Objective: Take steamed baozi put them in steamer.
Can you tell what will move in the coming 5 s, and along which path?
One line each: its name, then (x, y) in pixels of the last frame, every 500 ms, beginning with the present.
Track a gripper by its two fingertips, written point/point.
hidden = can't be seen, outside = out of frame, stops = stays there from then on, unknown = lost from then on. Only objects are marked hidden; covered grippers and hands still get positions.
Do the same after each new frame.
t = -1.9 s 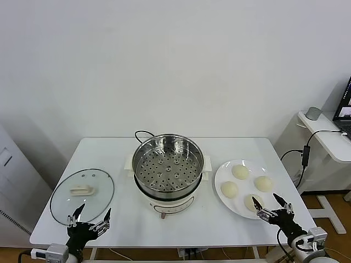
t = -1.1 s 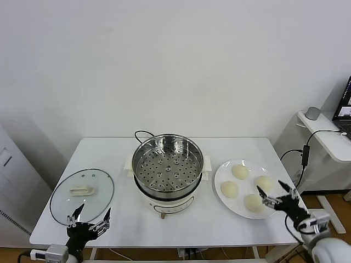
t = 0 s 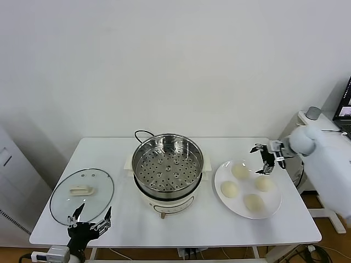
white baozi: (240, 172) (240, 172) (240, 172) (240, 171) (236, 160) (223, 144) (202, 145) (181, 146) (167, 148) (165, 150) (165, 152)
robot's right gripper: (250, 156)/(254, 174) (243, 162)/(248, 179) (238, 163)/(243, 180) (239, 166)/(242, 178) (239, 153)/(241, 164) (202, 124)/(208, 134) (171, 132)/(183, 139) (163, 145)/(175, 149) (160, 149)/(172, 153) (157, 148)/(176, 155) (167, 127)/(187, 136)

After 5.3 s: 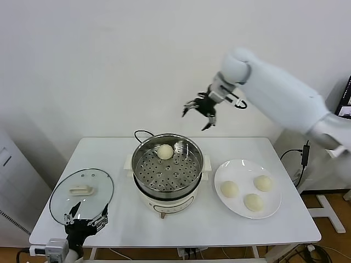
white baozi: (229, 189) (229, 189) (229, 189) (229, 189) (229, 189) (230, 189) (231, 181) (224, 155) (189, 146) (161, 162) (149, 168)
robot's left gripper: (81, 204)/(106, 205) (82, 206)/(107, 207) (83, 210)/(108, 211) (83, 212)/(108, 212) (83, 212)/(108, 212) (84, 211)/(108, 212) (85, 210)/(109, 211) (87, 206)/(112, 207) (89, 204)/(114, 204) (90, 202)/(114, 202) (94, 201)/(118, 202)
robot's right gripper: (194, 117)/(210, 133) (232, 140)/(239, 160) (233, 172)/(237, 191) (229, 180)/(233, 198) (229, 180)/(232, 198) (228, 183)/(231, 198) (233, 177)/(235, 189) (224, 144)/(226, 156) (186, 145)/(187, 157) (158, 161)/(159, 172) (149, 165)/(149, 176)

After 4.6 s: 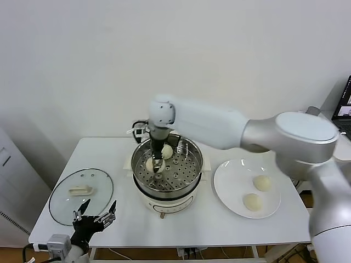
white baozi: (156, 165) (147, 169) stops
white baozi: (253, 202) (253, 202) (253, 202) (253, 202) (253, 202) (253, 202) (253, 202) (253, 202) (253, 201) (255, 190) (231, 154)
robot's left gripper: (90, 202)/(115, 202) (95, 201)/(119, 202) (96, 201)/(120, 202) (94, 202)/(118, 203) (93, 204)/(117, 205) (94, 207)/(118, 209) (94, 209)/(118, 211) (95, 209)/(119, 211) (96, 209)/(119, 211) (97, 207)/(121, 209) (91, 204)/(115, 207)
robot's right gripper: (155, 162)/(156, 174) (148, 165)/(149, 177) (154, 153)/(155, 172) (198, 126)/(201, 144) (244, 149)/(251, 169) (257, 180)/(266, 200) (251, 189)/(259, 209) (249, 193)/(257, 212) (250, 194)/(257, 211) (254, 187)/(259, 200) (232, 141)/(237, 153)

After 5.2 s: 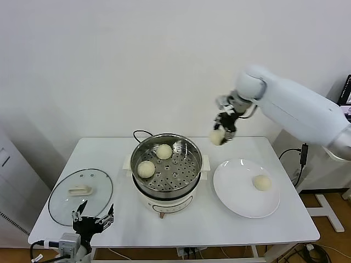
white baozi: (218, 137) (185, 151) (174, 166) (167, 179) (166, 182) stops
robot's left gripper: (88, 203)/(112, 206) (84, 199)/(109, 202) (83, 198)/(109, 200) (85, 197)/(110, 200) (85, 197)/(110, 200) (85, 198)/(111, 200) (90, 198)/(115, 200) (93, 201)/(117, 202) (93, 204)/(117, 205) stops
robot's right gripper: (212, 135)/(218, 146) (178, 153)/(192, 159) (166, 175)/(180, 175) (161, 186)/(175, 184) (158, 186)/(179, 184) (174, 151)/(195, 160) (237, 134)/(248, 152) (260, 154)/(268, 173) (260, 170)/(268, 188) (261, 173)/(268, 191) (261, 175)/(267, 192)

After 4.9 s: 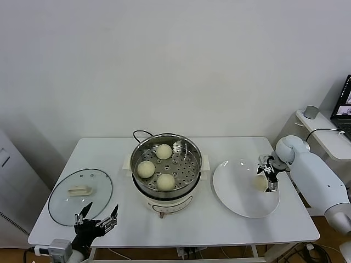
white baozi: (263, 183) (263, 183) (262, 177) (248, 156) (214, 143) (187, 152) (181, 160) (182, 162) stops
robot's left gripper: (92, 205)/(117, 206) (93, 205)/(117, 207) (93, 205)/(117, 207) (89, 204)/(114, 206) (86, 201)/(111, 203) (88, 200)/(113, 201) (88, 198)/(113, 200) (88, 198)/(113, 200) (85, 199)/(110, 200) (80, 193)/(106, 194) (74, 183)/(100, 184)
robot's right gripper: (261, 175)/(267, 192) (261, 176)/(266, 193) (261, 177)/(265, 188) (252, 150)/(254, 161) (214, 137)/(216, 148) (185, 151)/(187, 163) (184, 157)/(185, 168) (185, 156)/(186, 169) (188, 143)/(189, 161) (185, 107)/(179, 126) (223, 92)/(205, 103)

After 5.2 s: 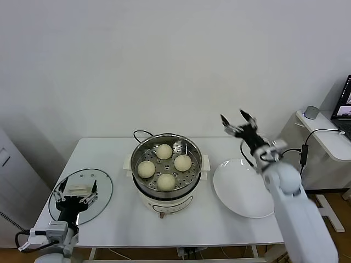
glass lid with cream handle: (81, 197) (81, 197) (81, 197) (81, 197) (81, 197) (80, 196) (80, 196) (79, 195) (76, 195) (72, 184) (82, 172)
robot's left gripper: (69, 180)/(96, 182) (57, 171)/(74, 184) (70, 173)/(74, 187) (72, 179)/(75, 193) (72, 179)/(74, 193) (72, 175)/(75, 188) (70, 169)/(74, 183) (72, 174)/(74, 182) (70, 178)/(71, 179) (59, 168)/(60, 170) (71, 152)/(72, 153)
robot's right gripper: (243, 112)/(225, 116) (262, 151)/(244, 149) (268, 162)/(251, 158) (270, 165)/(252, 161) (270, 168)/(252, 164) (269, 170)/(251, 165) (269, 171)/(251, 167) stops

